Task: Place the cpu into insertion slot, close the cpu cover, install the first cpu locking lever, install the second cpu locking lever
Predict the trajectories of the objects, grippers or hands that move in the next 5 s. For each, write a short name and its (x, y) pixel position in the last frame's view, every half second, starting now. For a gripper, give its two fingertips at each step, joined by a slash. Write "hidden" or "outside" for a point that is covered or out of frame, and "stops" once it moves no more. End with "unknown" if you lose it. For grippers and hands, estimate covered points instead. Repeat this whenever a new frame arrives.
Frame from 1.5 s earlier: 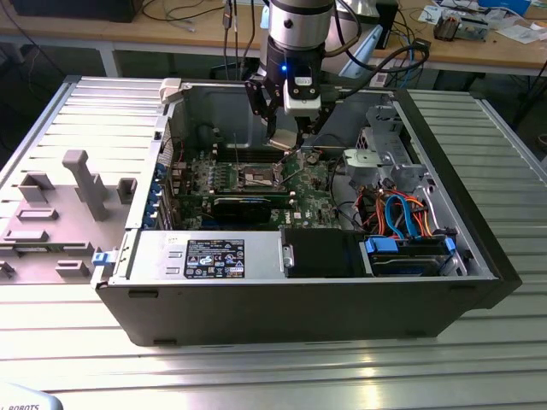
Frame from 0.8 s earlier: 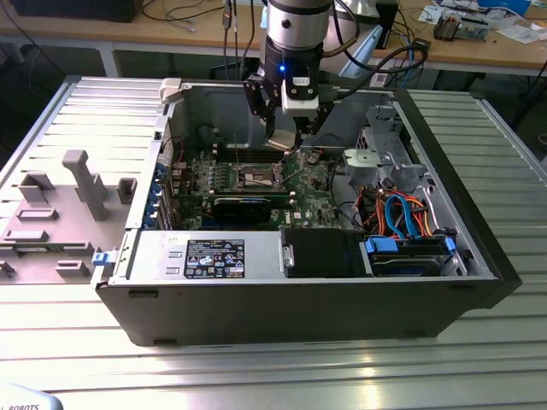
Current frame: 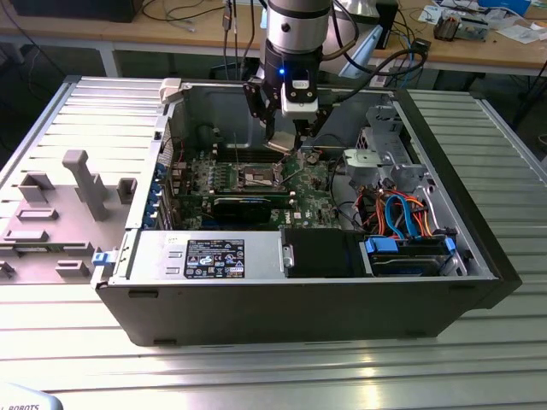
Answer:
silver square CPU: (281, 143) (281, 144) (281, 146) (280, 148) (280, 150) (280, 154) (280, 157) stops
gripper: (295, 150)/(271, 141) (295, 151)/(271, 142) (295, 153)/(272, 144) (294, 155)/(272, 147) (294, 160)/(271, 151) (293, 165)/(271, 155) stops

